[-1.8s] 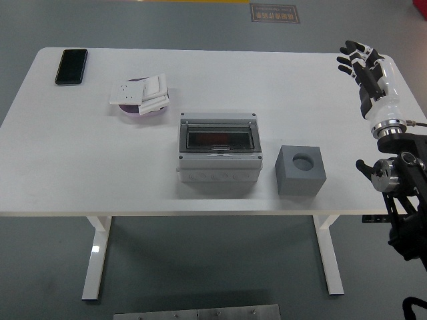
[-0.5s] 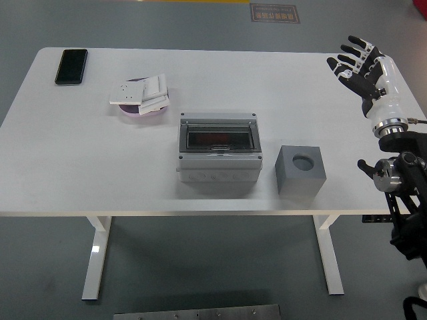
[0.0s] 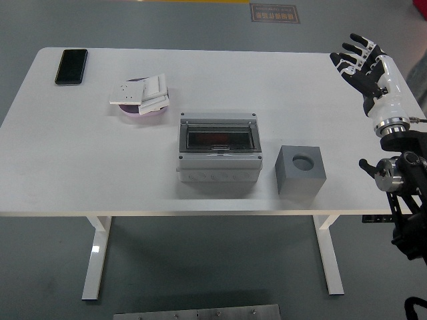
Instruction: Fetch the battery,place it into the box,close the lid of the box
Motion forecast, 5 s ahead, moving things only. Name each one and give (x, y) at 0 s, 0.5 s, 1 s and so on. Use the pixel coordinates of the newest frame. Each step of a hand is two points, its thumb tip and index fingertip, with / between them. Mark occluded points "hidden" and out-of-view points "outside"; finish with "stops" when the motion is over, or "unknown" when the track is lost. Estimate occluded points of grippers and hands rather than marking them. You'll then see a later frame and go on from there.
robot hand: (332, 55)/(351, 35) (334, 52)/(352, 34) (337, 49)/(355, 33) (332, 52)/(348, 37) (323, 55)/(337, 41) (319, 59)/(332, 46) (319, 60)/(331, 48) (331, 56)/(343, 46) (361, 44)/(355, 41) (397, 32)/(365, 37) (401, 31)/(370, 37)
human hand on the left: outside outside outside outside outside outside (135, 32)/(129, 33) (145, 36)/(139, 44) (147, 38)/(140, 48) (147, 40)/(139, 52) (145, 41)/(137, 55)
human hand on the right: outside (401, 39)/(408, 46) (326, 8)/(332, 9) (263, 16)/(268, 13) (256, 23)/(261, 20) (254, 39)/(260, 38) (247, 39)/(252, 40) (246, 39)/(252, 40) (247, 40)/(252, 42) stops

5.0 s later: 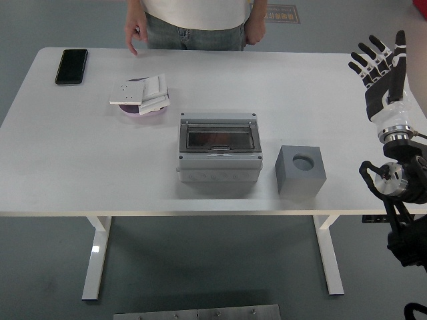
robot hand: (401, 31)/(370, 37) (410, 28)/(379, 33) (416, 30)/(383, 35) (412, 30)/(379, 35) (399, 31)/(367, 37) (391, 28)/(359, 35) (390, 26)/(358, 33) (390, 25)/(359, 33) (387, 25)/(356, 32) (382, 26)/(350, 33) (381, 28)/(351, 36)

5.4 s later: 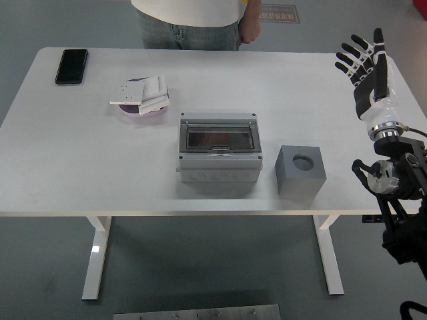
robot hand: (378, 29)/(352, 36) (376, 31)/(359, 35) (393, 25)/(355, 33) (372, 27)/(356, 29) (356, 41)/(359, 29) (361, 34)/(362, 28) (384, 24)/(361, 28) (385, 25)/(360, 30) (392, 25)/(362, 30) (400, 25)/(362, 31) (396, 24)/(358, 31)
human hand on the left: outside outside outside outside (160, 2)/(155, 6) (172, 36)/(168, 40) (175, 53)/(176, 58) (174, 59)/(175, 63) (180, 61)/(177, 72) (187, 59)/(173, 81) (187, 58)/(173, 81)
human hand on the right: (240, 42)/(246, 43) (239, 41)/(245, 42) (230, 35)/(236, 35) (225, 24)/(231, 25) (241, 37)/(246, 39) (255, 46)/(259, 52) (245, 84)/(247, 93) (247, 99)/(255, 102) (235, 90)/(257, 106) (230, 73)/(252, 99) (230, 73)/(252, 99)

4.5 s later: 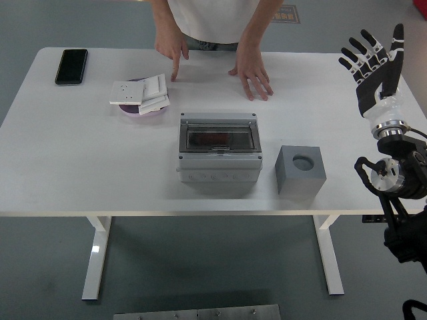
grey box cover with clear flap: (220, 141) (220, 141) (220, 141) (220, 141) (220, 141) (220, 141) (219, 94) (203, 51) (206, 45) (203, 34) (199, 34)
robot hand: (400, 25)/(362, 31) (396, 24)/(358, 31) (395, 23)/(357, 30) (393, 23)/(358, 29) (392, 23)/(357, 29) (389, 23)/(355, 30) (389, 24)/(356, 31) (389, 25)/(356, 32) (392, 24)/(359, 31) (390, 22)/(359, 29) (371, 25)/(356, 26)
human hand on the left: (187, 59)/(173, 81) (187, 58)/(173, 81) (187, 58)/(172, 81) (187, 58)/(173, 81) (188, 59)/(173, 81) (185, 113)/(161, 141) (189, 75)/(171, 97) (179, 38)/(163, 58) (171, 40)/(165, 57) (163, 29)/(160, 44) (158, 30)/(154, 40)
human hand on the right: (230, 73)/(252, 99) (230, 73)/(252, 99) (230, 73)/(252, 99) (230, 73)/(252, 99) (230, 73)/(252, 99) (246, 119)/(275, 145) (244, 85)/(266, 100) (215, 44)/(216, 61) (221, 22)/(218, 29) (222, 5)/(219, 10) (214, 4)/(211, 10)

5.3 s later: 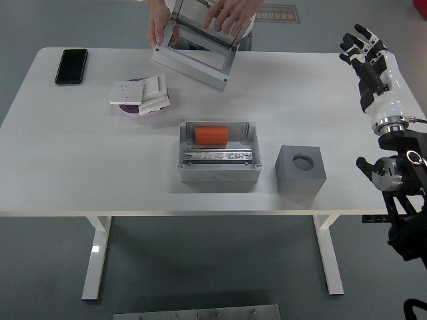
orange cylindrical battery: (211, 136) (211, 136) (211, 136) (211, 136) (210, 134) (270, 144) (309, 152) stops
grey box cover with clear flap: (199, 43) (202, 27) (199, 14) (183, 15) (165, 19) (163, 23) (169, 33) (199, 74) (218, 112) (219, 131) (220, 130)
robot hand: (347, 37)/(356, 26) (346, 42)/(364, 25) (345, 46)/(368, 26) (357, 35)/(366, 29) (365, 27)/(366, 29) (368, 27)/(364, 28) (369, 26)/(362, 27) (370, 23)/(364, 22) (354, 32)/(358, 22) (328, 54)/(342, 35) (317, 71)/(336, 45)
human hand on the left: (159, 42)/(155, 48) (160, 25)/(155, 32) (154, 9)/(148, 21) (143, 13)/(134, 22) (128, 17)/(119, 20) (124, 21)/(117, 23) (129, 33)/(120, 38) (161, 75)/(151, 92) (176, 103)/(173, 136) (176, 100)/(176, 148) (184, 96)/(177, 147)
human hand on the right: (213, 13)/(205, 27) (217, 4)/(212, 9) outside (216, 102)/(216, 113) (210, 117)/(209, 132) (261, 141)/(276, 148) (283, 122)/(306, 132) (255, 91)/(274, 113) (241, 96)/(261, 123) (239, 113)/(261, 142) (243, 111)/(262, 141)

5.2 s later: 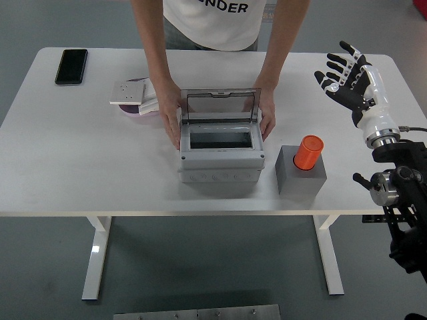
robot hand: (316, 73)/(340, 43) (324, 74)/(355, 43) (326, 75)/(344, 56) (328, 75)/(344, 57) (325, 77)/(340, 60) (322, 82)/(336, 65) (320, 91)/(336, 73) (306, 104)/(321, 85) (301, 116)/(315, 98) (299, 122)/(312, 106) (292, 127)/(307, 107)
human hand on the left: (181, 107)/(179, 149) (182, 104)/(177, 143) (184, 107)/(177, 147) (185, 107)/(177, 147) (177, 40)/(159, 62) outside outside outside outside outside outside
human hand on the right: (246, 110)/(263, 139) (245, 109)/(261, 139) (247, 113)/(262, 142) (247, 113)/(262, 142) (237, 74)/(254, 89) (196, 17)/(205, 31) outside outside outside outside outside

